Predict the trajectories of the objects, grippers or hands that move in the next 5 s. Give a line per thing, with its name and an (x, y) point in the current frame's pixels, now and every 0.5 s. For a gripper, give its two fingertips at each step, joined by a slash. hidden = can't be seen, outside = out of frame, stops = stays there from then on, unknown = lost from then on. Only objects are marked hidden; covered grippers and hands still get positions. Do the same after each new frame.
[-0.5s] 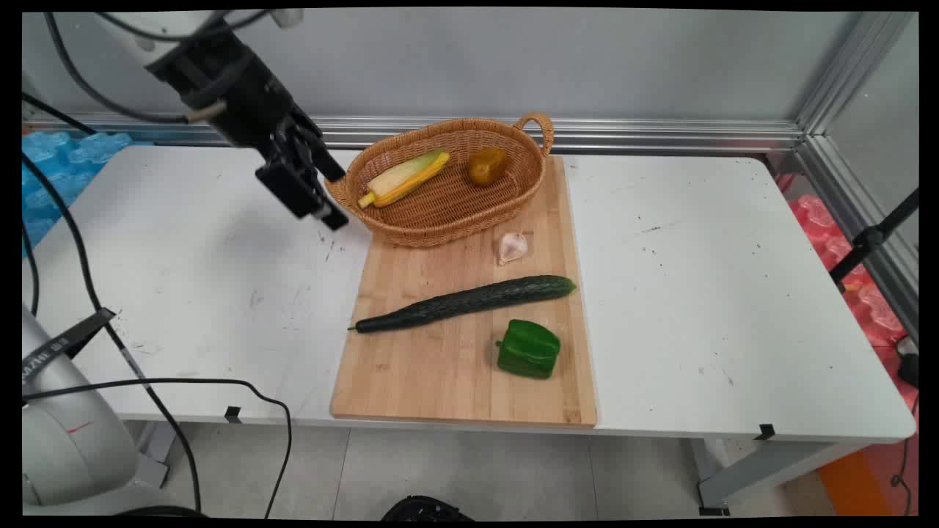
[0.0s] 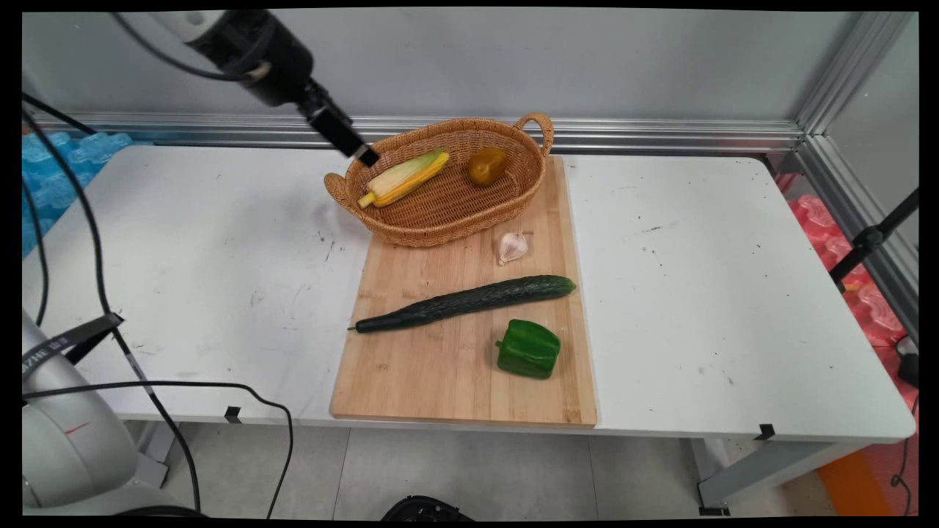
brown potato: (487, 166) (487, 166) (487, 166) (487, 166) (487, 166) (487, 165) (478, 146) (471, 144) (454, 180) (424, 239) (411, 308)
robot gripper: (373, 163)/(370, 155) (415, 159)/(411, 147) (458, 155)/(452, 139) (475, 159)/(467, 143) (487, 166)/(478, 149) (498, 171)/(488, 153) (490, 157)/(479, 137) (479, 158)/(472, 132) (450, 201)/(450, 163) (413, 260)/(421, 216) (396, 329)/(411, 284)

